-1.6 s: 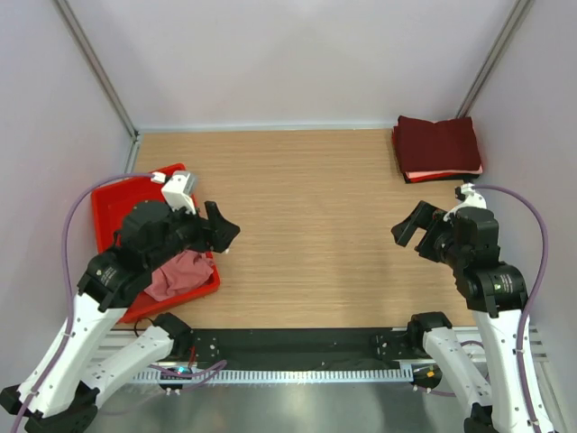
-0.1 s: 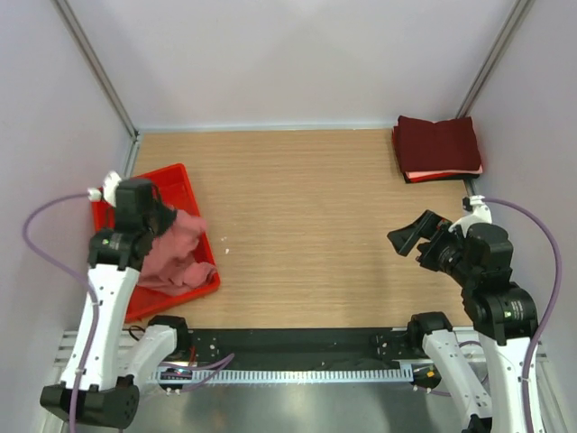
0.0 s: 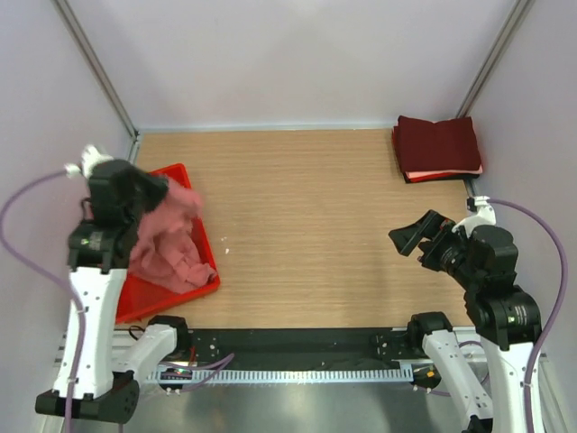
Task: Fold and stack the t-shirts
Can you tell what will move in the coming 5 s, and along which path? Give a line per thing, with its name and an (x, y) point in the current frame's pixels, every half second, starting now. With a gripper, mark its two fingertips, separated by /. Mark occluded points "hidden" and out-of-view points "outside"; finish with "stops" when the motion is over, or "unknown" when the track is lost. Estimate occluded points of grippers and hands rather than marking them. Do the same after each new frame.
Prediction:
pink t-shirt: (170, 240) (235, 228) (301, 216) (320, 213) (320, 213) (320, 213) (321, 215) (322, 219) (319, 222) (317, 224) (311, 229)
robot's left gripper: (165, 179)/(165, 179) (261, 104)/(263, 103) (265, 232)/(286, 228) (250, 199)/(269, 192) (237, 198)/(255, 190) (250, 205)/(265, 199) (265, 205)/(265, 205) (266, 203)/(266, 203) (261, 208)/(261, 208) (246, 205)/(246, 205) (243, 206)/(243, 206)
robot's right gripper: (392, 231)/(419, 242) (395, 227)/(420, 241) (381, 221)/(402, 238) (363, 197)/(385, 210) (362, 209)/(383, 219) (380, 240)/(399, 254) (388, 245)/(403, 257) (397, 258)/(397, 258) (388, 248)/(398, 257) (412, 237)/(412, 237) (406, 228)/(415, 235)

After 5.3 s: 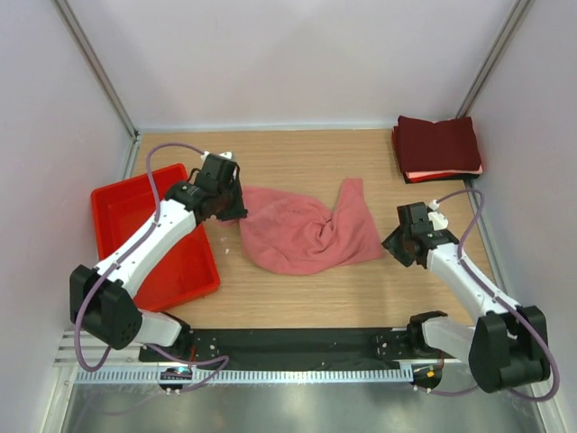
pink t-shirt: (310, 230) (310, 230) (314, 230) (328, 228) (320, 226) (323, 226) (323, 226) (326, 225) stops
robot's left gripper: (245, 214)/(245, 214) (248, 214)/(248, 214) (248, 214)/(248, 214) (243, 195)/(243, 195) (266, 183)/(275, 182) (253, 229)/(264, 228) (267, 261)/(281, 256) (275, 260)/(279, 259) (311, 203)/(311, 203) (291, 234)/(304, 236) (277, 252)/(291, 251)
robot's right gripper: (386, 247)/(395, 256) (375, 247)/(384, 256) (387, 252)/(387, 252) (441, 204)/(441, 204) (428, 213)/(428, 213) (418, 204)/(427, 211) (417, 214)/(427, 223) (418, 213)/(428, 222) (419, 212)/(429, 221) (417, 213)/(428, 222) (414, 213)/(424, 222)

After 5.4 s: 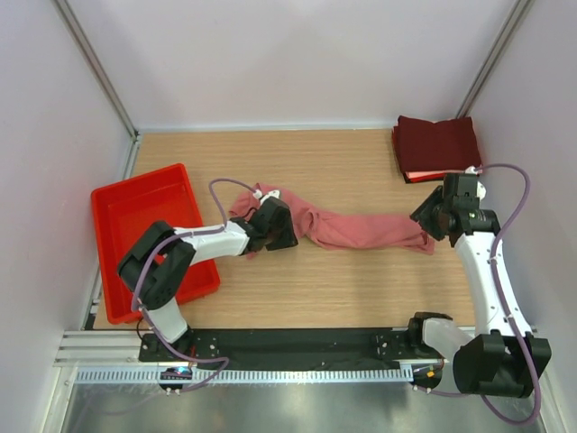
robot's left gripper: (286, 243)/(296, 241) (264, 211)/(264, 211) (237, 203)/(237, 203) (239, 205)/(239, 205) (241, 208)/(241, 208) (239, 214)/(239, 214) (241, 215)/(241, 215) (249, 216)/(249, 216) (250, 217)/(250, 217) (248, 216)/(248, 216) (243, 209)/(243, 209)
robot's right gripper: (413, 218)/(424, 227) (413, 244)/(423, 255) (414, 239)/(424, 249) (413, 231)/(419, 237) (414, 224)/(414, 224) (402, 197)/(403, 198) (416, 198)/(422, 205) (417, 228)/(423, 236) (415, 229)/(420, 236) (423, 228)/(423, 228) (432, 215)/(432, 215)

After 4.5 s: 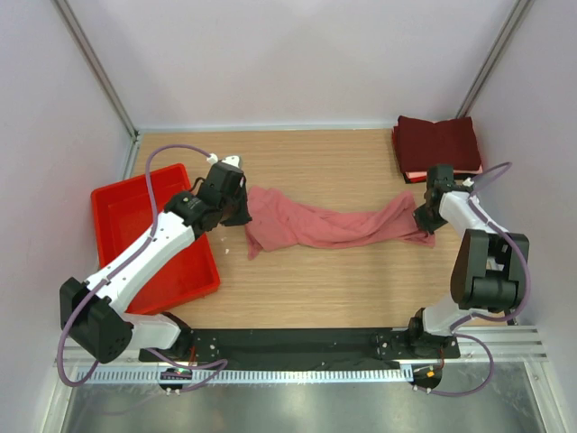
pink t-shirt: (332, 222) (331, 220) (342, 215) (364, 232) (390, 198) (395, 193) (391, 204) (385, 208) (368, 219) (332, 241) (332, 241)
robot's left gripper: (248, 216)/(248, 216) (245, 214)/(245, 214) (207, 172)/(207, 172) (207, 168)/(207, 168) (182, 40)/(182, 40) (260, 140)/(266, 136) (338, 205)/(352, 203) (346, 209)/(354, 207) (299, 228)/(299, 228) (254, 224)/(271, 218) (270, 217)/(285, 213)
robot's right gripper: (422, 229)/(422, 229) (428, 223)/(428, 223) (499, 160)/(499, 160) (498, 166)/(498, 166) (447, 49)/(447, 49) (456, 118)/(456, 118) (441, 191)/(441, 191) (439, 205)/(439, 205) (440, 216)/(440, 216) (434, 229)/(434, 229) (423, 227)/(423, 227)

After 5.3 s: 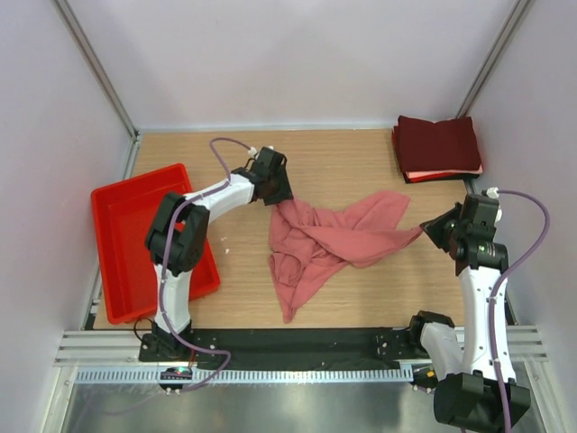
robot's left gripper: (281, 201)/(292, 197) (299, 192)/(308, 189) (290, 183)/(302, 181) (286, 180)/(297, 179) (285, 180)/(296, 179) (288, 179)/(298, 178) (288, 174)/(298, 173) (287, 175)/(296, 175) (293, 176)/(293, 176) (285, 182)/(285, 182) (251, 194)/(251, 194)
robot's right gripper: (424, 226)/(424, 226) (424, 226)/(424, 226) (424, 228)/(424, 228) (421, 233)/(421, 233) (420, 233)/(420, 233) (420, 233)/(420, 233) (418, 232)/(418, 232) (415, 230)/(415, 230) (415, 229)/(415, 229) (417, 233)/(417, 233) (422, 239)/(422, 239)

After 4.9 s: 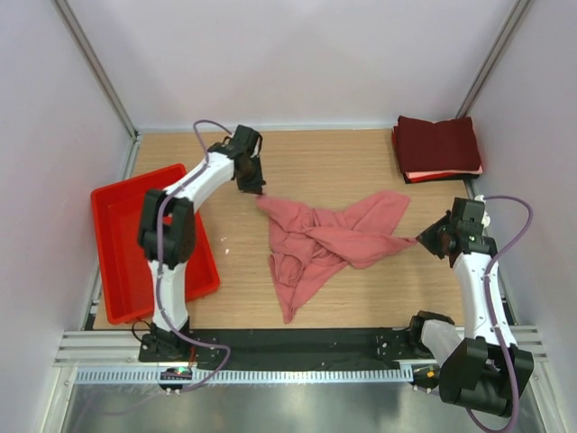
pink t-shirt: (329, 242) (327, 242) (327, 242) (332, 230) (337, 217) (342, 204) (330, 188) (322, 191) (327, 206) (333, 239) (331, 231)
robot's left gripper: (262, 193)/(262, 193) (247, 211)/(247, 211) (240, 207)/(240, 207) (201, 124)/(201, 124) (171, 168)/(171, 168) (226, 75)/(226, 75) (178, 49)/(178, 49) (201, 195)/(201, 195) (192, 175)/(192, 175) (122, 174)/(122, 174) (174, 74)/(174, 74)
robot's right gripper: (420, 239)/(420, 239) (427, 236)/(427, 236) (431, 231)/(431, 231) (473, 149)/(473, 149) (517, 203)/(517, 203) (452, 95)/(452, 95) (484, 65)/(484, 65) (452, 216)/(452, 216) (477, 191)/(477, 191) (552, 212)/(552, 212) (502, 99)/(502, 99)

